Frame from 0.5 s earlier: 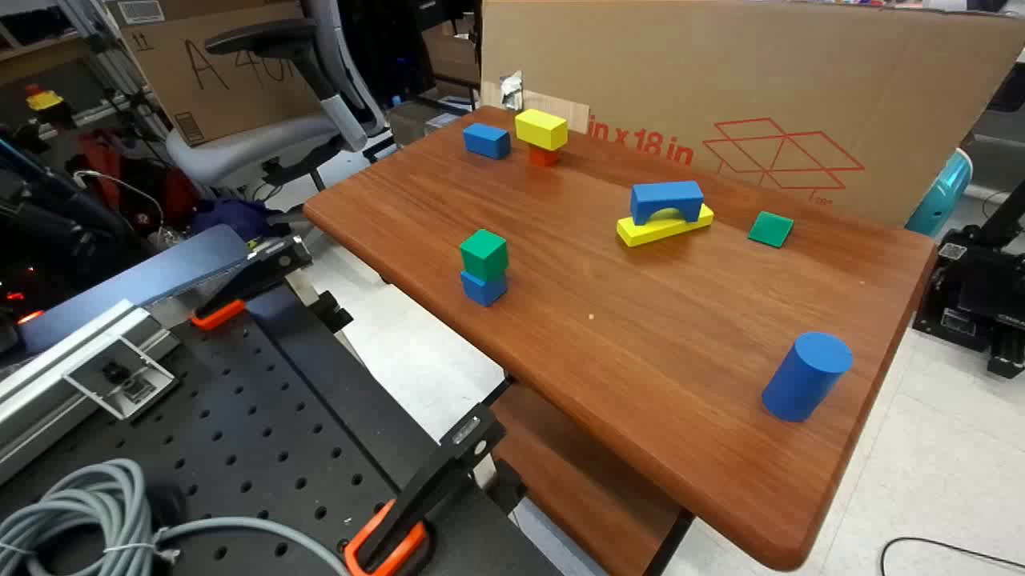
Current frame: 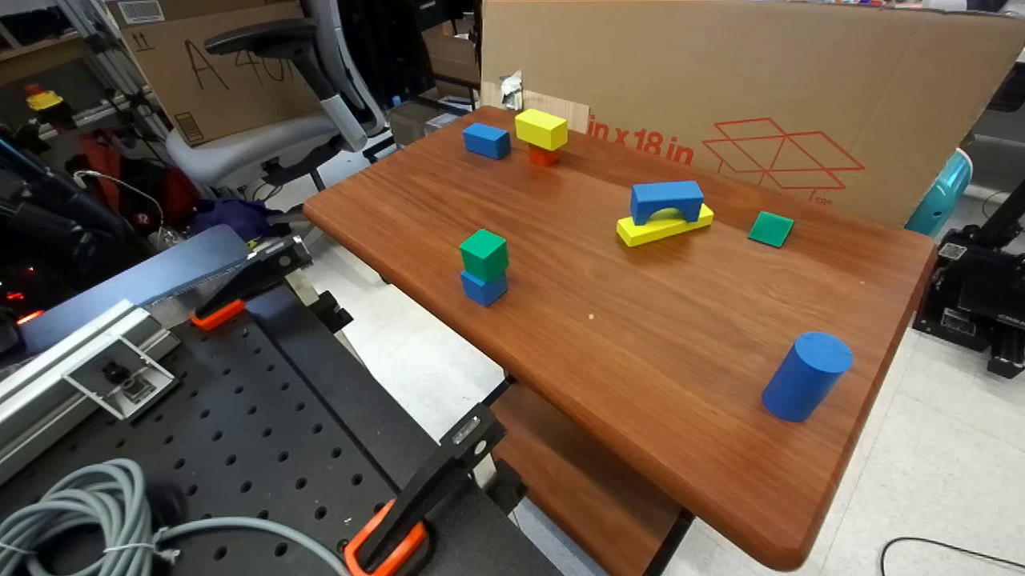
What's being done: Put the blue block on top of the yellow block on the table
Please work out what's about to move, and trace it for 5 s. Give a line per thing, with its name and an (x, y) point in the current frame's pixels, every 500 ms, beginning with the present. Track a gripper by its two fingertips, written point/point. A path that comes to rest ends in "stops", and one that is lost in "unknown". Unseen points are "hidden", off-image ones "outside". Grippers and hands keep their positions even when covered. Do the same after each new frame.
gripper: outside outside outside outside outside (808, 55)/(647, 59) (800, 136)/(666, 137) (766, 172)/(656, 168) (733, 181)/(634, 176) (728, 187)/(633, 187) (721, 197)/(630, 197)

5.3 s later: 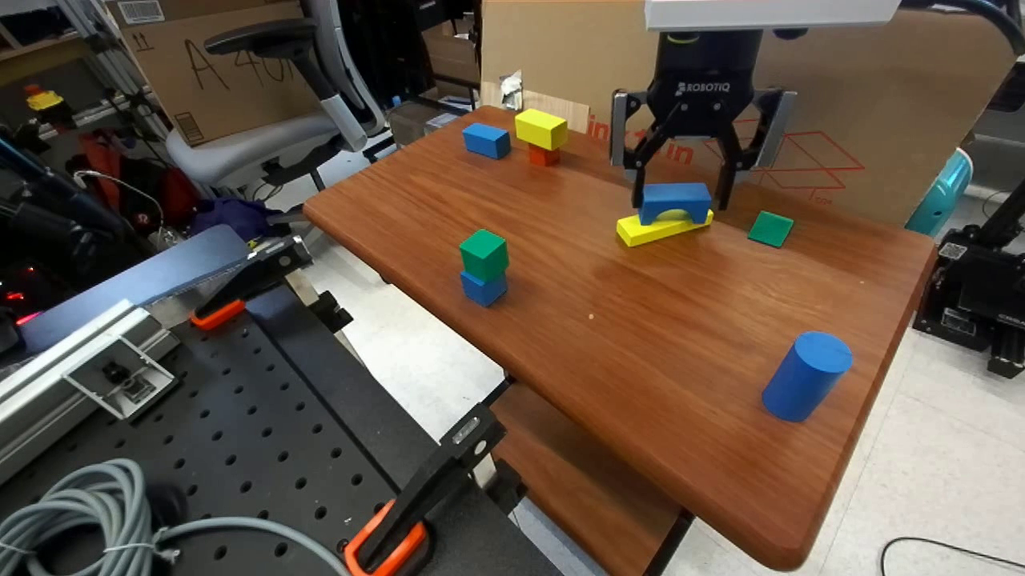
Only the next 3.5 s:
blue arch block: (674, 202) (663, 166) (652, 130) (622, 147) (603, 162) (607, 176) (621, 185) (625, 181)
gripper: (716, 208)/(639, 207) (709, 209)/(641, 202) (686, 149)/(623, 131) (643, 156)/(597, 134) (624, 182)/(582, 162) (634, 194)/(589, 176) (648, 197)/(600, 184) (653, 193)/(602, 179)

